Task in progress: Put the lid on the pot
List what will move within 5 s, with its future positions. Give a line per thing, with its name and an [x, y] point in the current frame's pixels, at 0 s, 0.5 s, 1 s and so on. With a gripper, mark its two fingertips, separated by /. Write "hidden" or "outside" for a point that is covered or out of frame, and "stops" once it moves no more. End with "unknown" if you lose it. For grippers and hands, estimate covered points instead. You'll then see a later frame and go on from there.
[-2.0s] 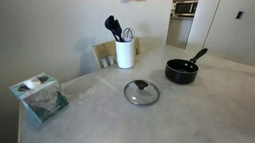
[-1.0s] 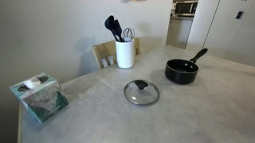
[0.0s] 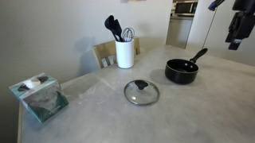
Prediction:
glass lid with black knob: [141, 92] [141, 92] [141, 92] [141, 92] [141, 92] [141, 92] [142, 92] [143, 88] [150, 79] [168, 67] [184, 65]
gripper: [228, 42]/[233, 49] [189, 54]/[186, 62] [174, 58]/[170, 67] [168, 62]/[162, 70] [151, 74]/[145, 84] [141, 78]/[134, 88] [140, 82]/[136, 88] [142, 81]/[139, 85] [145, 68]/[142, 72] [165, 56]/[164, 59] [185, 56]/[184, 59]

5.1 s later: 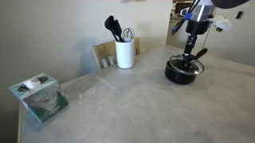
glass lid with black knob: [186, 65] [192, 65] [194, 63] [191, 61] [185, 64] [183, 64] [183, 64] [184, 64] [183, 64] [182, 64] [181, 63]
gripper: [186, 56]/[185, 59] [191, 57]/[191, 60] [193, 53]/[194, 55] [188, 53]/[189, 56] [181, 57]/[182, 59] [180, 57]/[181, 60] [182, 56]/[184, 59] [182, 57]/[183, 59] [181, 57]/[182, 59] [180, 57]/[181, 59] [178, 57]/[179, 59]

